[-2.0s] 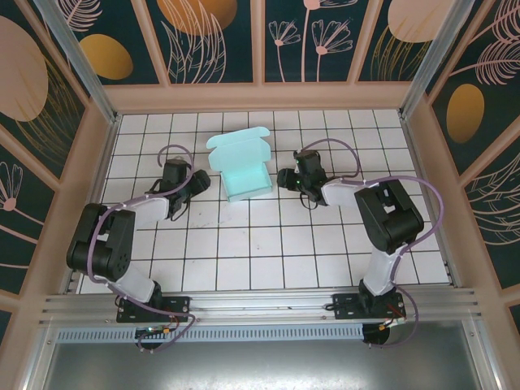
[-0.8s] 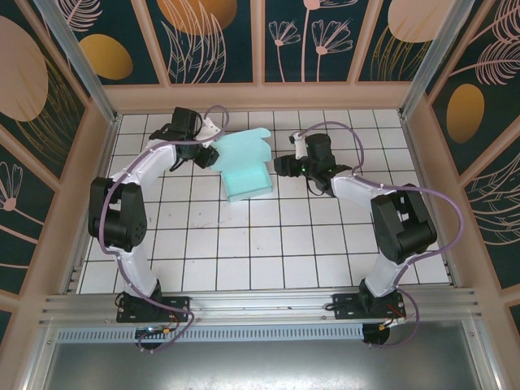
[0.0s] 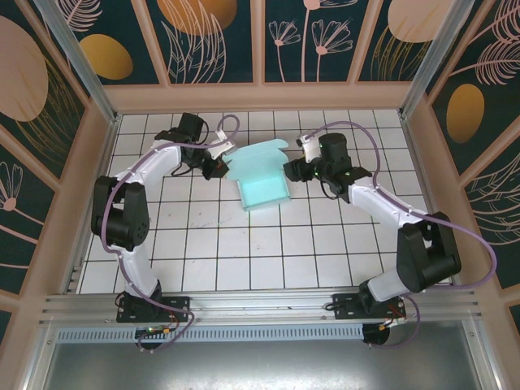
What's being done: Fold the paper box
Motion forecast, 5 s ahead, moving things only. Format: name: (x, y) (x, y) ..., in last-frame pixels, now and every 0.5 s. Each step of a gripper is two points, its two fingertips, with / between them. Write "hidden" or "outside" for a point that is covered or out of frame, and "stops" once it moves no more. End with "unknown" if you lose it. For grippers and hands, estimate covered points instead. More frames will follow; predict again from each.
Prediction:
light blue paper box: (259, 173) (266, 186) (266, 186) (267, 185) (267, 185) stops
robot's left gripper: (228, 171)/(228, 171) (235, 182)/(235, 182) (236, 182)/(236, 182) (236, 182)/(236, 182) (237, 182)/(237, 182) (237, 182)/(237, 182) (238, 182)/(238, 182) (236, 189)/(236, 189) (237, 184)/(237, 184) stops
robot's right gripper: (287, 165)/(302, 158) (295, 173)/(308, 164) (295, 176)/(302, 170) (292, 176)/(297, 171) (297, 173)/(303, 167) (294, 169)/(298, 164) (291, 172)/(297, 166) (291, 177)/(298, 169) (292, 175)/(300, 167) (293, 172)/(298, 167) (295, 174)/(296, 173)

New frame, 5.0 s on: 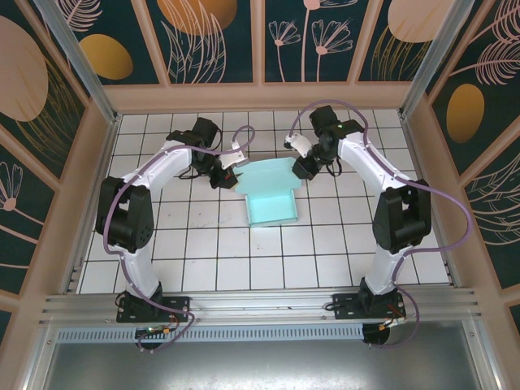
light blue paper box: (269, 189) (269, 189) (269, 189) (267, 184) (265, 172) (266, 164) (270, 158) (270, 163) (270, 168) (269, 172) (269, 175)
robot's left gripper: (237, 184)/(237, 184) (236, 182)/(238, 185) (238, 178)/(240, 182) (240, 177)/(240, 177) (240, 164)/(240, 164) (246, 150)/(246, 150) (247, 145)/(247, 145) (250, 151)/(250, 151) (250, 154)/(250, 154) (250, 158)/(250, 158) (249, 163)/(249, 163)
robot's right gripper: (295, 174)/(297, 173) (296, 174)/(296, 173) (295, 174)/(296, 174) (296, 174)/(296, 174) (292, 162)/(292, 162) (292, 157)/(292, 157) (290, 149)/(290, 149) (292, 158)/(292, 158) (292, 160)/(292, 160) (291, 169)/(291, 169) (290, 173)/(291, 173)

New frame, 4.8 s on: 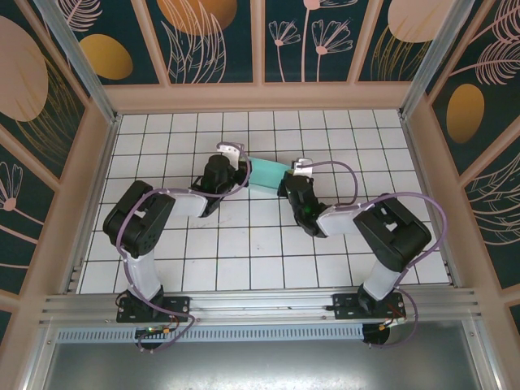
robot's left gripper: (249, 162)/(249, 162) (248, 165)/(248, 165) (248, 164)/(248, 164) (248, 164)/(248, 164) (248, 165)/(248, 165) (249, 164)/(249, 164) (248, 165)/(251, 166) (236, 174)/(251, 180) (229, 168)/(251, 179) (231, 159)/(246, 159) (242, 171)/(253, 171)
robot's right gripper: (290, 172)/(291, 172) (290, 174)/(290, 174) (283, 175)/(291, 174) (276, 177)/(297, 175) (296, 162)/(319, 161) (276, 140)/(296, 143) (271, 154)/(290, 156) (271, 163)/(290, 165) (272, 173)/(294, 173) (272, 175)/(295, 172) (284, 172)/(306, 173)

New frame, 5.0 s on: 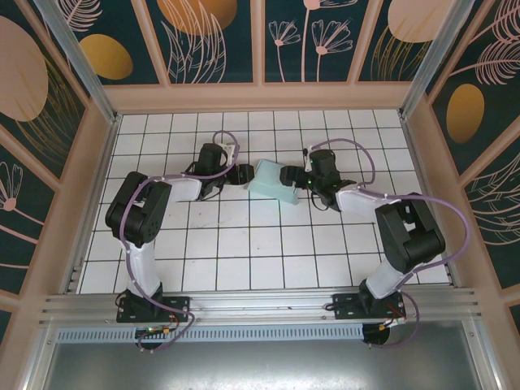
light blue paper box: (275, 181) (275, 182) (275, 183) (273, 186) (271, 186) (269, 184) (267, 183) (266, 182) (267, 182) (276, 170) (285, 162)
robot's left gripper: (242, 171)/(253, 171) (248, 176)/(256, 176) (251, 177)/(257, 176) (251, 178)/(253, 177) (249, 177)/(251, 176) (248, 176)/(249, 175) (247, 175)/(248, 175) (247, 175)/(248, 175) (243, 177)/(250, 174) (228, 165)/(247, 173) (237, 167)/(255, 189)
robot's right gripper: (284, 172)/(306, 173) (292, 174)/(310, 179) (296, 177)/(310, 187) (293, 176)/(304, 187) (292, 177)/(302, 189) (289, 178)/(295, 191) (292, 178)/(299, 191) (288, 175)/(292, 186) (288, 176)/(291, 184) (299, 166)/(300, 172) (312, 154)/(313, 160)

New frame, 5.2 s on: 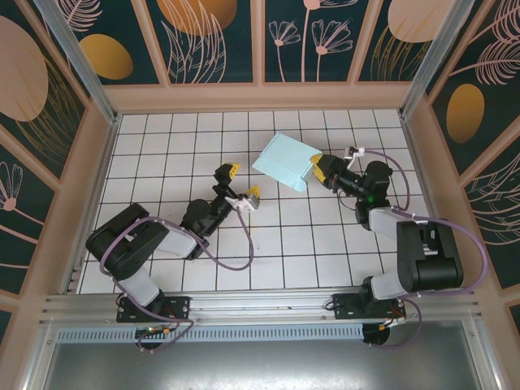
light blue paper box: (287, 162) (284, 168) (281, 175) (281, 175) (281, 175) (281, 173) (279, 184) (269, 197) (263, 204) stops
robot's left gripper: (240, 165)/(256, 185) (253, 163)/(262, 179) (254, 164)/(262, 177) (256, 167)/(261, 175) (257, 168)/(261, 175) (255, 169)/(259, 177) (251, 178)/(254, 190) (242, 195)/(244, 206) (235, 206)/(238, 217) stops
robot's right gripper: (313, 159)/(313, 165) (311, 166)/(310, 172) (306, 171)/(306, 177) (305, 172)/(305, 178) (305, 169)/(305, 180) (313, 163)/(325, 175) (321, 168)/(341, 170) (295, 184)/(311, 173) (287, 192)/(295, 184) (282, 194)/(287, 188) (284, 190)/(284, 190)

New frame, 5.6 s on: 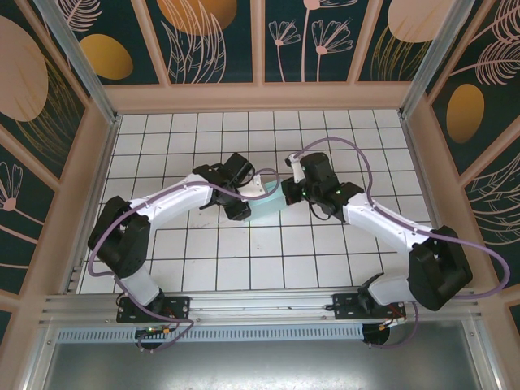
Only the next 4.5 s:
robot's left gripper: (239, 203)/(244, 212) (240, 202)/(245, 212) (237, 196)/(250, 216) (232, 177)/(253, 192) (236, 194)/(242, 197) (234, 191)/(242, 194) (235, 196)/(239, 198) (237, 194)/(237, 194) (238, 191)/(238, 191) (239, 189)/(239, 189)

